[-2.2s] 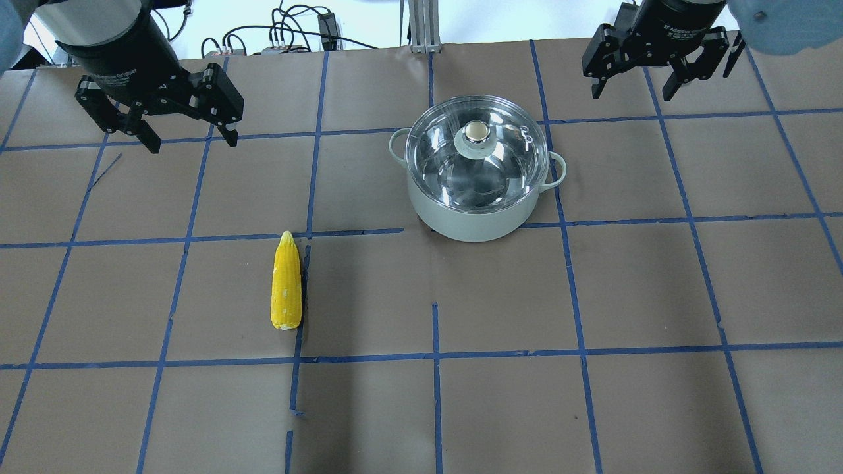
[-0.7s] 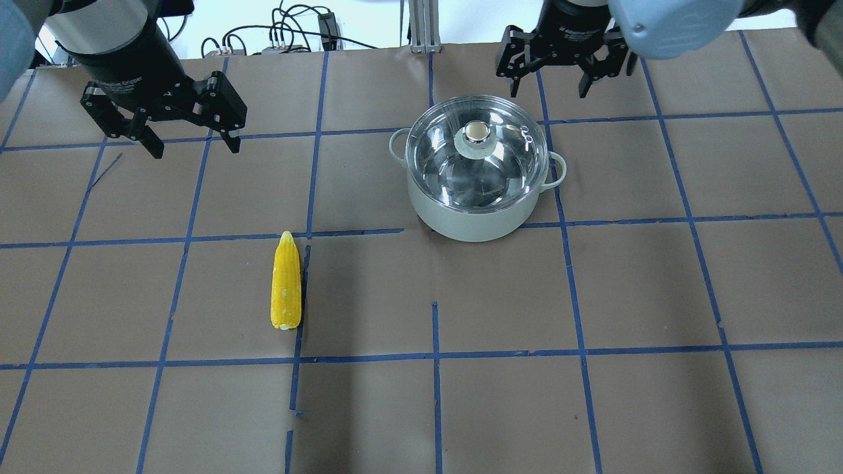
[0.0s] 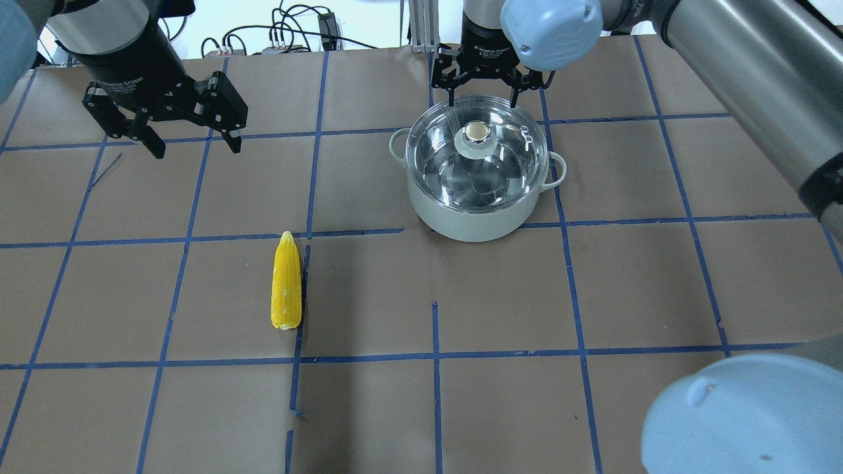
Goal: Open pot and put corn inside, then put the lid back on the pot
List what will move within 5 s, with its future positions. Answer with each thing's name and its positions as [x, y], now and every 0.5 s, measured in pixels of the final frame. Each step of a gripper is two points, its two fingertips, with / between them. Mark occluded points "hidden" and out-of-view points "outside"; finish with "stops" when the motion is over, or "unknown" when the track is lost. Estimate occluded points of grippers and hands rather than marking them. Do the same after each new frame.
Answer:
glass pot lid: [477, 153] [477, 153] [477, 153] [477, 153] [477, 153] [478, 153] [480, 153] [511, 134] [557, 106] [603, 86] [646, 103]
robot's left gripper: [165, 153]/[236, 148] [165, 152]/[235, 147] [164, 152]/[235, 147] [164, 151]/[234, 146] [165, 152]/[235, 146] [165, 152]/[235, 146] [165, 152]/[235, 146] [165, 152]/[235, 146] [171, 165]/[239, 163] [214, 213]/[270, 215] [243, 257]/[293, 255]
robot's right gripper: [454, 104]/[510, 106] [450, 112]/[503, 114] [450, 121]/[501, 122] [450, 130]/[501, 131] [448, 133]/[496, 134] [454, 136]/[491, 136] [466, 136]/[494, 136] [475, 117]/[505, 116] [523, 70]/[557, 71] [593, 56]/[628, 57] [630, 76]/[666, 75]

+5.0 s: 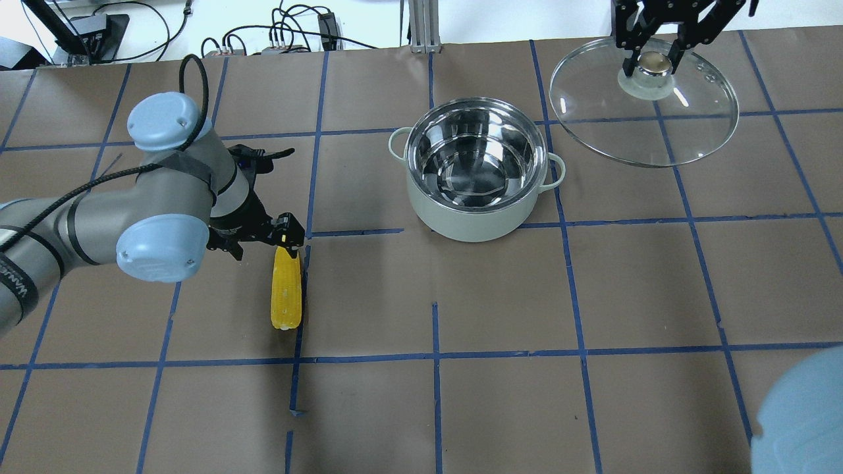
glass pot lid: [644, 101] [648, 122] [646, 141] [643, 150] [642, 151] [654, 149] [668, 146] [677, 145] [677, 145] [658, 144] [618, 141]
yellow corn cob: [286, 280] [285, 280] [285, 280] [279, 256] [308, 180] [363, 161] [421, 150] [458, 146] [456, 153] [456, 160] [458, 163]
robot's left gripper: [241, 253]/[291, 251] [258, 282]/[305, 279] [266, 285]/[304, 282] [272, 262]/[292, 260] [298, 184]/[319, 182] [381, 121]/[396, 121] [441, 127]/[455, 127] [449, 136]/[463, 137] [445, 140]/[464, 141] [429, 131]/[478, 133] [382, 98]/[436, 98]
robot's right gripper: [628, 74]/[664, 73] [633, 97]/[670, 94] [630, 117]/[666, 115] [627, 124]/[663, 122] [627, 127]/[663, 125] [632, 122]/[668, 120] [660, 121]/[696, 119] [664, 120]/[700, 119] [664, 121]/[700, 119] [664, 121]/[700, 119] [647, 108]/[684, 106]

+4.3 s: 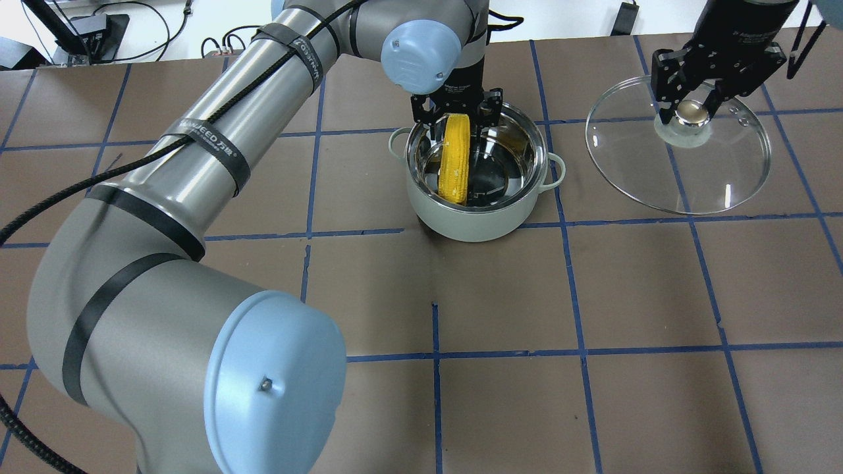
glass pot lid: [677, 145] [636, 142] [596, 139] [550, 138] [495, 142] [480, 150] stops
robot's left gripper: [435, 136]/[472, 138] [419, 118]/[470, 119] [323, 78]/[380, 79] [205, 68]/[272, 69] [160, 116]/[231, 115] [165, 136]/[235, 135] [153, 139]/[223, 138] [151, 137]/[220, 136] [157, 141]/[226, 139] [158, 147]/[227, 144] [155, 155]/[225, 151]
robot's right gripper: [664, 121]/[700, 119] [663, 114]/[699, 112] [613, 110]/[649, 107] [526, 117]/[559, 113] [478, 122]/[507, 117] [462, 131]/[490, 126] stops

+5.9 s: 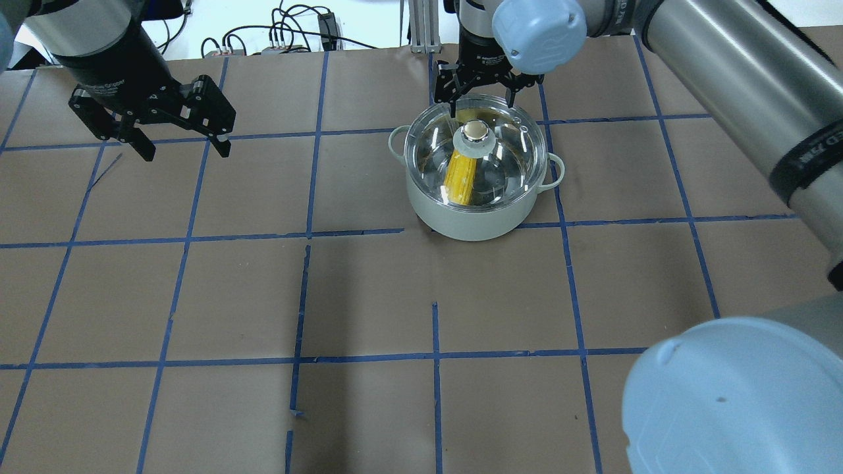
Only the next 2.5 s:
robot's right gripper: [456, 114]/[508, 106] [545, 70]/[605, 64] [611, 88]/[674, 84] [611, 115]/[675, 111] [610, 116]/[674, 112] [597, 115]/[661, 110]

